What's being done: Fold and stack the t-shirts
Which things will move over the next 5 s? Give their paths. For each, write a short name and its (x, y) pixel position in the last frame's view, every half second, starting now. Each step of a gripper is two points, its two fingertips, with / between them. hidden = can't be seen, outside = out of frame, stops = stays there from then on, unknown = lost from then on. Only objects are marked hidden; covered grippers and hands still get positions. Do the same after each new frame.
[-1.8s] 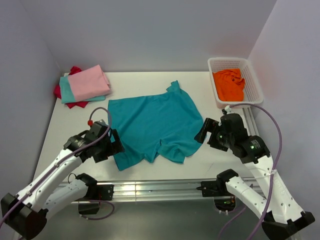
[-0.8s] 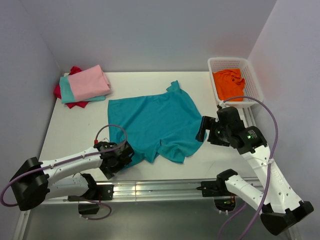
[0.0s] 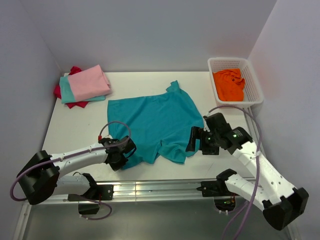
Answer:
teal t-shirt: (155, 126) (155, 126) (155, 125) (154, 125) (153, 121) (152, 110) (155, 81) (156, 81) (152, 101) (145, 96) (149, 92)
robot's left gripper: (121, 166)/(121, 166) (125, 161)/(125, 161) (124, 160)/(124, 160) (121, 160)/(121, 160) (123, 139)/(123, 139) (110, 96)/(110, 96) (114, 56)/(114, 56) (88, 56)/(88, 56) (115, 121)/(115, 121) (114, 120)/(114, 120) (101, 70)/(101, 70)
robot's right gripper: (186, 150)/(202, 153) (179, 160)/(193, 164) (172, 157)/(184, 161) (177, 163)/(177, 163) (177, 131)/(177, 131) (197, 101)/(197, 101) (195, 58)/(195, 58) (211, 60)/(211, 60) (188, 132)/(188, 132) (190, 130)/(190, 130) (206, 68)/(206, 68)

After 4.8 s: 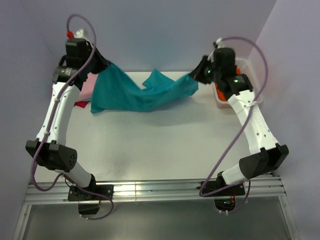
teal t-shirt: (140, 91) (156, 97) (152, 132) (160, 69) (160, 87) (159, 111) (158, 117) stops
robot's left gripper: (110, 64)/(110, 64) (89, 93)/(89, 93) (91, 76)/(91, 76) (104, 26)/(104, 26) (96, 73)/(96, 73) (110, 138)/(110, 138) (101, 139)/(115, 130) (105, 146)/(112, 140) (109, 147)/(113, 144) stops
robot's right gripper: (190, 75)/(190, 75) (233, 94)/(233, 94) (225, 82)/(225, 82) (206, 20)/(206, 20) (207, 87)/(207, 87) (194, 144)/(194, 144) (189, 136)/(202, 143) (192, 153)/(206, 160) (188, 162)/(202, 168) (183, 156)/(196, 161) (189, 155)/(189, 155)

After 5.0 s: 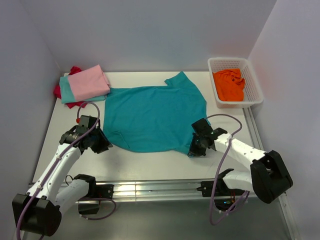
robot's left gripper: (108, 148)/(112, 145) (108, 148)/(112, 146) (108, 148)/(112, 145) (107, 141)/(111, 138) (111, 133)/(116, 131) (111, 133)/(117, 130) (115, 128)/(122, 125) (112, 129)/(119, 126) (114, 131)/(121, 129) (117, 132)/(117, 132) (109, 136)/(109, 136)
robot's right gripper: (189, 155)/(189, 155) (178, 149)/(185, 153) (187, 169)/(204, 175) (185, 147)/(185, 147) (187, 155)/(187, 155) stops

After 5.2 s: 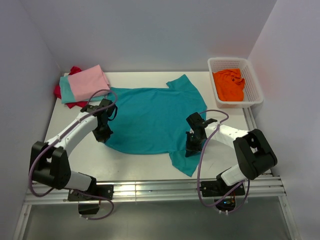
teal t-shirt: (158, 122) (159, 123) (160, 123) (160, 123) (160, 123) (160, 123) (160, 123) (160, 123) (160, 122) (160, 119) (158, 113)
robot's left gripper: (104, 142)/(105, 142) (89, 159)/(106, 149) (98, 158)/(111, 150) (103, 158)/(113, 151) (103, 157)/(112, 150) (104, 155)/(110, 151) (103, 157)/(111, 150) (105, 157)/(109, 154) (107, 155)/(107, 155) (108, 135)/(108, 135) (104, 121)/(104, 121)
robot's right gripper: (186, 155)/(186, 155) (182, 150)/(196, 152) (193, 155)/(206, 160) (197, 168)/(208, 173) (195, 170)/(202, 174) (198, 171)/(198, 171) (198, 171)/(198, 171) (200, 170)/(200, 170) (200, 164)/(200, 164) (196, 145)/(196, 145) (198, 127)/(198, 127)

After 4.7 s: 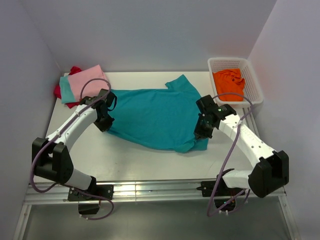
teal t-shirt: (159, 116) (157, 111) (156, 108) (155, 107) (155, 107) (155, 106) stops
robot's left gripper: (107, 130)/(107, 130) (105, 118)/(105, 118) (100, 114)/(110, 107) (95, 120)/(107, 111) (97, 122)/(108, 113) (96, 122)/(108, 113) (96, 125)/(108, 116) (95, 125)/(108, 116) (94, 130)/(106, 121) (91, 128)/(103, 119) (95, 122)/(101, 117)
robot's right gripper: (196, 138)/(196, 138) (195, 120)/(195, 120) (186, 103)/(196, 107) (189, 106)/(195, 108) (179, 120)/(179, 120) (179, 118)/(179, 118) (165, 92)/(168, 93) (175, 105)/(188, 112) (186, 121)/(200, 129) (189, 125)/(201, 132) (197, 130)/(197, 130)

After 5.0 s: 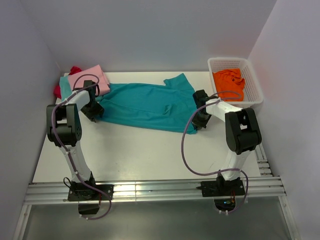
teal t-shirt: (153, 104) (154, 112) (159, 128) (159, 141) stops
robot's left gripper: (95, 122)/(101, 117) (99, 123)/(99, 123) (105, 142)/(105, 142) (96, 161)/(109, 147) (97, 114)/(109, 103) (104, 107)/(115, 98) (104, 113)/(115, 105) (103, 112)/(115, 104) (102, 115)/(113, 107) (103, 110)/(113, 103) (104, 117)/(113, 111)
robot's right gripper: (197, 130)/(197, 130) (199, 135)/(199, 135) (206, 150)/(206, 150) (206, 154)/(220, 163) (189, 106)/(203, 113) (187, 99)/(198, 103) (187, 100)/(197, 104) (182, 101)/(190, 104) (187, 104)/(189, 104) (188, 106)/(188, 106) (190, 109)/(190, 109)

